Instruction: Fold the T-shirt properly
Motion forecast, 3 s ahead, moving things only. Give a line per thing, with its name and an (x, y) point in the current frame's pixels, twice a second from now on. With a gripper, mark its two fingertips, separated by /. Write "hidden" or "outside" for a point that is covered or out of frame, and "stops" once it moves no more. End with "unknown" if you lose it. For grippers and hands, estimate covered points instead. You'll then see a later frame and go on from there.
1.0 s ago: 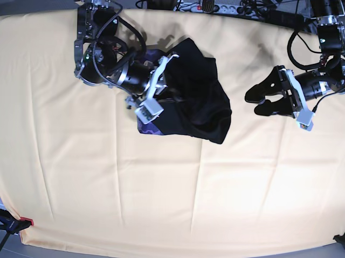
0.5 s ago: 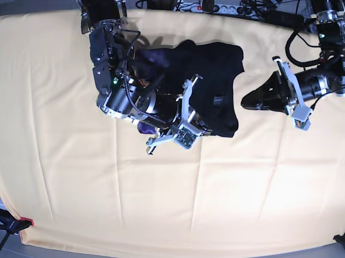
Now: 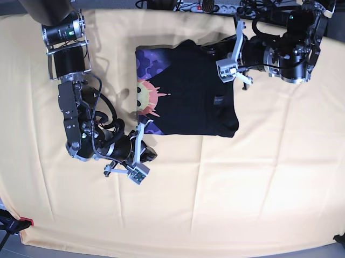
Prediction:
black printed T-shirt: (187, 90) (184, 100) (182, 109) (179, 111) stops
robot's left gripper: (199, 49)/(199, 49) (207, 60)/(207, 59) (207, 133)/(207, 133) (228, 138)/(228, 138) (268, 75)/(268, 75) outside outside
robot's right gripper: (160, 155)/(160, 155) (153, 126)/(153, 127) (154, 70)/(153, 70) (108, 103)/(107, 104) (48, 45)/(47, 45) outside outside

